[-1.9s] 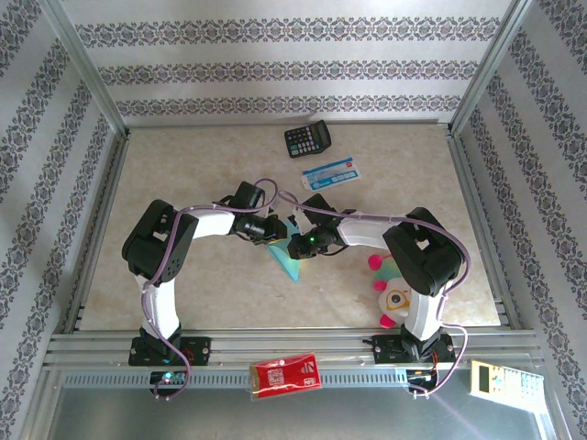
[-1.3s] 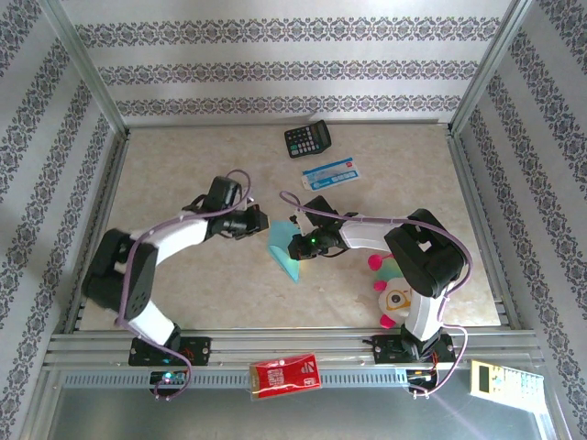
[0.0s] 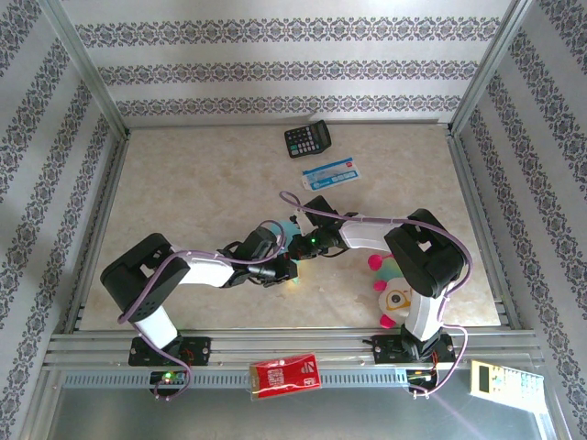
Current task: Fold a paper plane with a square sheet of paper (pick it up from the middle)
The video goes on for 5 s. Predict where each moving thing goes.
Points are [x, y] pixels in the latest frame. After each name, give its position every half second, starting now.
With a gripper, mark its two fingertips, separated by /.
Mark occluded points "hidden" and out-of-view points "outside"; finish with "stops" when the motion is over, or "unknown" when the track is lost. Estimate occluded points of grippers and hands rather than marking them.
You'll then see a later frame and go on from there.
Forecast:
robot's left gripper: [298, 275]/[299, 275] [300, 275]/[300, 275] [301, 279]/[302, 279] [304, 278]/[304, 278] [301, 274]/[302, 274] [294, 272]/[295, 272] [293, 266]/[294, 266] [289, 267]/[290, 267] [285, 261]/[287, 260] stops

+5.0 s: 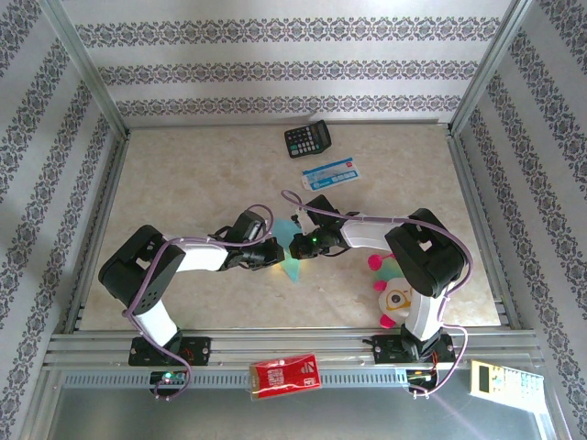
robot's left gripper: [283, 258]/[284, 258] [284, 258]/[285, 258] [284, 258]/[285, 258] [284, 258]/[284, 258] [284, 258]/[284, 258] [284, 258]/[284, 258] [284, 258]/[284, 258] [284, 258]/[284, 258] [281, 256]/[281, 255] [275, 249]/[275, 249] [255, 231]/[258, 229]
robot's right gripper: [293, 255]/[293, 255] [294, 253]/[298, 252] [302, 252]/[305, 252] [288, 270]/[289, 270] [290, 274]/[290, 274] [300, 287]/[301, 287] [288, 273]/[288, 273] [292, 275]/[292, 275] [293, 275]/[293, 275] [295, 274]/[295, 274] [298, 277]/[298, 277]

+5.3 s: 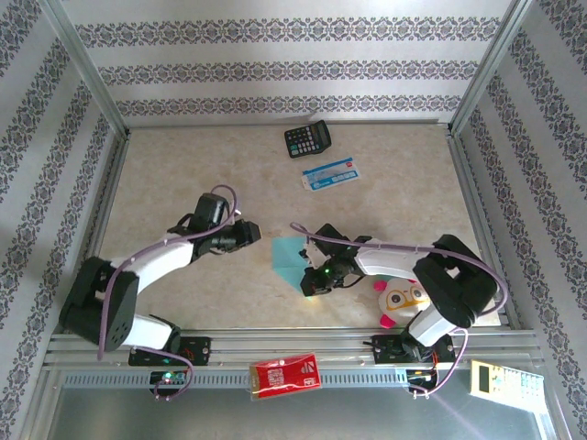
light blue folded paper: [292, 265] [292, 265] [292, 265] [291, 264] [291, 264] [292, 262] [292, 262] [292, 261] [292, 259] [286, 256] [275, 256]
robot's left gripper: [255, 238]/[261, 235] [267, 266]/[276, 263] [265, 269]/[277, 265] [269, 273]/[280, 269] [275, 267]/[286, 263] [279, 266]/[285, 264] [281, 268]/[286, 267] [282, 266]/[288, 264] [285, 262]/[286, 262] [278, 256]/[278, 256] [270, 260]/[270, 260]
robot's right gripper: [304, 293]/[304, 293] [300, 274]/[305, 273] [302, 271]/[307, 270] [303, 272]/[307, 271] [304, 271]/[307, 270] [305, 269]/[309, 269] [306, 268]/[309, 268] [307, 268]/[310, 267] [306, 267]/[311, 266] [301, 259]/[312, 255] [282, 280]/[293, 272]

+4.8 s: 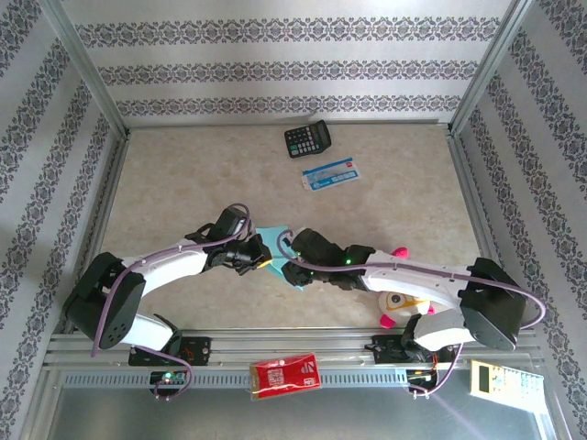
robot's left gripper: [271, 260]/[271, 259] [271, 260]/[272, 260] [272, 264]/[273, 263] [272, 265]/[272, 265] [272, 266]/[272, 265] [271, 266]/[272, 265] [271, 266]/[272, 266] [271, 267]/[271, 267] [270, 266]/[272, 265] [251, 248]/[257, 243] [264, 269]/[265, 268]
robot's right gripper: [288, 270]/[299, 263] [278, 283]/[288, 275] [284, 280]/[292, 274] [286, 280]/[292, 276] [285, 281]/[290, 277] [287, 280]/[292, 276] [288, 280]/[293, 277] stops

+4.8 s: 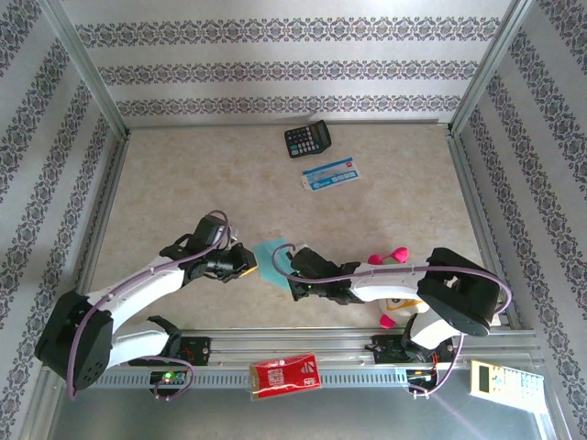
robot's left gripper: [254, 267]/[257, 265] [269, 268]/[270, 268] [269, 269]/[270, 269] [268, 270]/[269, 270] [275, 259]/[275, 258] [287, 255]/[287, 255] [293, 249]/[293, 249] [292, 243]/[294, 242] [283, 253]/[283, 253] [289, 249]/[289, 249] [290, 250]/[291, 250]

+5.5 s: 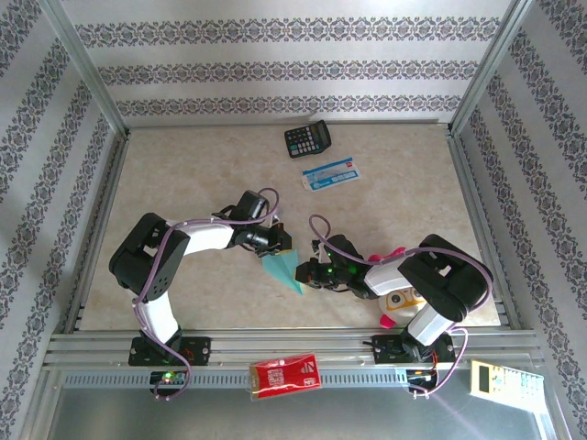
robot's left gripper: [292, 249]/[293, 249] [280, 244]/[281, 243] [283, 254]/[283, 254] stops
robot's right gripper: [294, 277]/[294, 277] [294, 276]/[294, 276] [294, 276]/[294, 276] [294, 276]/[294, 276] [294, 276]/[294, 276] [294, 276]/[295, 276] [294, 276]/[295, 277] [294, 276]/[295, 277] [296, 275]/[298, 276] [303, 277]/[306, 279] [304, 280]/[306, 281]

